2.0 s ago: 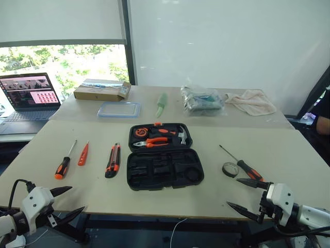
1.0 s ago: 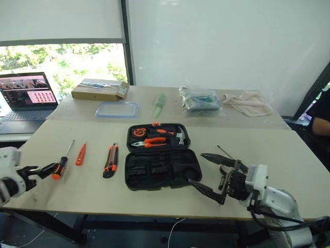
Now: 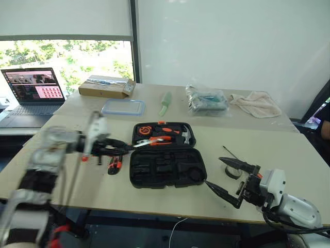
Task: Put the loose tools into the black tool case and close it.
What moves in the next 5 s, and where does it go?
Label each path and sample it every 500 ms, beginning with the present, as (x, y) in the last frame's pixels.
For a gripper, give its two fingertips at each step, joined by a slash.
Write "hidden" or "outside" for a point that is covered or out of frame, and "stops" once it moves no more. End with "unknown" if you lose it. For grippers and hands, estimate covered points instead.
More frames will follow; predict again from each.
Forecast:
black tool case: (167, 156) (165, 156) (165, 156) (163, 153) (164, 153) (164, 153) (164, 153) (163, 154) (164, 154) (162, 154) (158, 153)
black and orange screwdriver: (133, 147) (150, 154) (154, 154) (153, 153) (154, 152) (154, 154) (154, 154) (153, 154) (154, 154) (153, 154) (147, 154)
black and orange screwdriver: (247, 167) (245, 166) (245, 166) (244, 165) (246, 166) (245, 166) (244, 166) (243, 165) (245, 166) (243, 164) (181, 138)
orange voltage tester pen: (87, 151) (85, 152) (85, 151) hidden (85, 151) (86, 152) (85, 153) (85, 154) (85, 153) (81, 154) (77, 155)
orange and black utility knife: (116, 158) (113, 159) (114, 159) (113, 159) (114, 159) (115, 159) (114, 160) (114, 160) (114, 160) (112, 161) (107, 162)
roll of black tape: (234, 171) (231, 169) (231, 169) (230, 169) (232, 169) (231, 169) (231, 169) (229, 168) (232, 170) (230, 168) (225, 166)
left gripper: (132, 147)/(129, 152) (147, 152)/(144, 157) (152, 152)/(150, 157) (157, 153)/(155, 156) (158, 150)/(156, 153) (157, 150)/(156, 153) (153, 152)/(152, 155) (116, 158)/(119, 175) (118, 159)/(123, 180) (124, 159)/(128, 179) (119, 161)/(124, 181)
right gripper: (219, 158)/(204, 180) (222, 167)/(207, 189) (223, 169)/(208, 191) (222, 169)/(207, 192) (221, 168)/(205, 190) (222, 169)/(206, 191) (246, 174)/(228, 191) (283, 175)/(260, 187) (269, 165)/(255, 175) (250, 163)/(245, 168) (187, 138)/(186, 146)

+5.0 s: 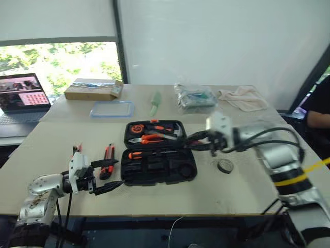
black and orange screwdriver: (181, 138) (165, 156) (172, 156) (170, 158) (170, 158) (167, 158) (168, 158) (170, 157) (170, 158) (172, 158) (174, 158)
orange voltage tester pen: (77, 155) (80, 154) (80, 154) (78, 154) (79, 154) (76, 156) (76, 156) (82, 153) (78, 154) (85, 153) (138, 155)
roll of black tape: (225, 166) (229, 167) (229, 167) (228, 167) (228, 167) (224, 165) (226, 166) (226, 166) (227, 167) (230, 168) (231, 169)
left gripper: (119, 161)/(124, 181) (114, 166)/(122, 188) (113, 166)/(122, 187) (111, 164)/(121, 185) (112, 163)/(122, 182) (110, 163)/(120, 182) (64, 172)/(81, 183) (42, 171)/(63, 171) (87, 148)/(90, 150) (90, 148)/(86, 157) (138, 153)/(137, 159)
right gripper: (187, 138)/(186, 146) (169, 152)/(165, 156) (174, 153)/(169, 157) (180, 145)/(184, 159) (170, 153)/(168, 157) (166, 154)/(164, 158) (173, 138)/(172, 154) (202, 147)/(194, 171) (189, 135)/(181, 159) (196, 137)/(190, 160) (208, 144)/(201, 168)

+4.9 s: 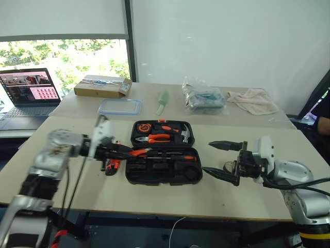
orange voltage tester pen: (135, 153) (148, 161) stops
orange and black utility knife: (113, 159) (112, 160) (113, 159) (113, 160) (113, 159) (112, 160) (112, 160) (116, 158) (114, 159) (112, 158) (132, 159)
left gripper: (135, 151)/(134, 157) (148, 159)/(146, 165) (150, 159)/(148, 165) (155, 153)/(153, 160) (154, 153)/(152, 158) (148, 157)/(147, 160) (146, 156)/(144, 158) (84, 169)/(96, 177) (84, 163)/(102, 170) (106, 156)/(120, 159) (126, 156)/(132, 165)
right gripper: (208, 144)/(201, 167) (209, 147)/(201, 171) (210, 146)/(202, 169) (208, 145)/(199, 169) (206, 145)/(197, 168) (206, 146)/(197, 168) (208, 147)/(198, 169) (210, 152)/(201, 175) (209, 151)/(200, 176) (206, 149)/(198, 173) (209, 150)/(200, 174)

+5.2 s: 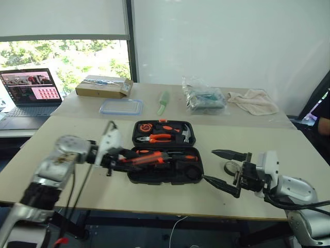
orange and black utility knife: (144, 160) (158, 171) (151, 171) (155, 172) (156, 174) (155, 174) (155, 174) stops
left gripper: (139, 155)/(141, 169) (155, 165)/(157, 180) (147, 165)/(147, 178) (152, 166)/(152, 180) (152, 162)/(150, 173) (150, 160)/(149, 167) (153, 170)/(152, 173) (153, 169)/(152, 171) (153, 167)/(152, 170) (141, 163)/(142, 172) (127, 157)/(129, 175)
right gripper: (211, 151)/(202, 176) (213, 152)/(202, 175) (213, 151)/(203, 175) (212, 150)/(202, 174) (211, 151)/(200, 174) (209, 151)/(198, 174) (209, 151)/(198, 174) (209, 152)/(198, 175) (209, 153)/(199, 176) (231, 167)/(218, 187) (258, 183)/(243, 202)

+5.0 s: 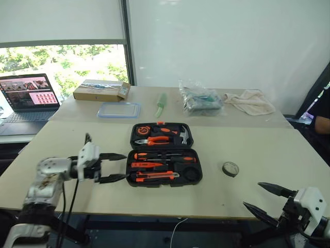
black tool case: (163, 156) (164, 155) (164, 155) (162, 155) (164, 155) (163, 155) (162, 155) (162, 156) (161, 159) (159, 162) (158, 167)
black and orange screwdriver: (154, 156) (155, 155) (154, 155) (152, 155) (154, 155) (153, 155) (152, 156) (152, 156) (151, 159) (150, 162) (149, 166)
black and orange screwdriver: (174, 160) (175, 159) (174, 159) (173, 159) (175, 159) (174, 159) (173, 159) (172, 160) (172, 163) (171, 168) (171, 173)
orange voltage tester pen: (148, 165) (149, 164) (148, 165) (147, 165) (148, 164) (147, 165) (147, 165) (146, 165) (145, 168) (143, 172) (142, 176)
orange and black utility knife: (154, 176) (156, 176) (155, 176) (153, 176) (155, 176) (154, 176) (153, 176) (153, 177) (151, 180) (148, 185) (146, 190)
roll of black tape: (230, 169) (231, 169) (221, 164) (200, 160) (193, 172) (191, 173) (190, 173) (190, 174) (189, 179) (188, 185) (187, 191)
left gripper: (127, 157)/(129, 175) (125, 161)/(126, 184) (133, 160)/(134, 184) (133, 162)/(134, 186) (130, 167)/(131, 191) (129, 161)/(130, 180) (129, 156)/(129, 167) (129, 151)/(128, 155) (126, 155)/(125, 159) (125, 157)/(123, 162) (125, 159)/(123, 164)
right gripper: (258, 183)/(243, 202) (242, 167)/(233, 181) (220, 164)/(216, 171) (198, 161)/(197, 167) (190, 171)/(192, 179) (188, 164)/(188, 171) (187, 157)/(187, 163) (187, 151)/(185, 154) (189, 155)/(188, 159) (191, 158)/(191, 162) (193, 161)/(193, 165)

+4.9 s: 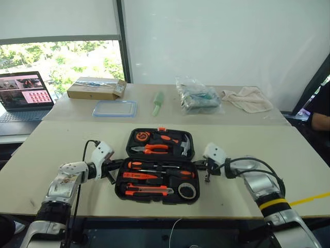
black tool case: (158, 167) (159, 168) (159, 169) (159, 167) (160, 157) (162, 157) (165, 173) (167, 180) (163, 173) (162, 166) (163, 166)
orange and black utility knife: (146, 190) (147, 192) (147, 193) (147, 191) (150, 183) hidden hidden hidden hidden hidden hidden
roll of black tape: (187, 191) (188, 193) (188, 194) (188, 191) (190, 180) hidden hidden hidden hidden hidden hidden
left gripper: (124, 160)/(122, 165) (128, 155)/(126, 159) (131, 150)/(131, 154) (132, 147)/(131, 151) (127, 143)/(126, 146) (121, 143)/(122, 149) (110, 154)/(114, 164) (118, 150)/(117, 152) (132, 155)/(130, 159) (126, 157)/(125, 160) (160, 150)/(159, 152)
right gripper: (193, 162)/(193, 166) (194, 156)/(194, 160) (195, 149)/(195, 153) (190, 149)/(190, 152) (191, 142)/(191, 145) (203, 144)/(202, 152) (218, 159)/(214, 173) (214, 196)/(213, 202) (192, 185)/(190, 189) (196, 170)/(194, 172) (194, 182)/(192, 187)

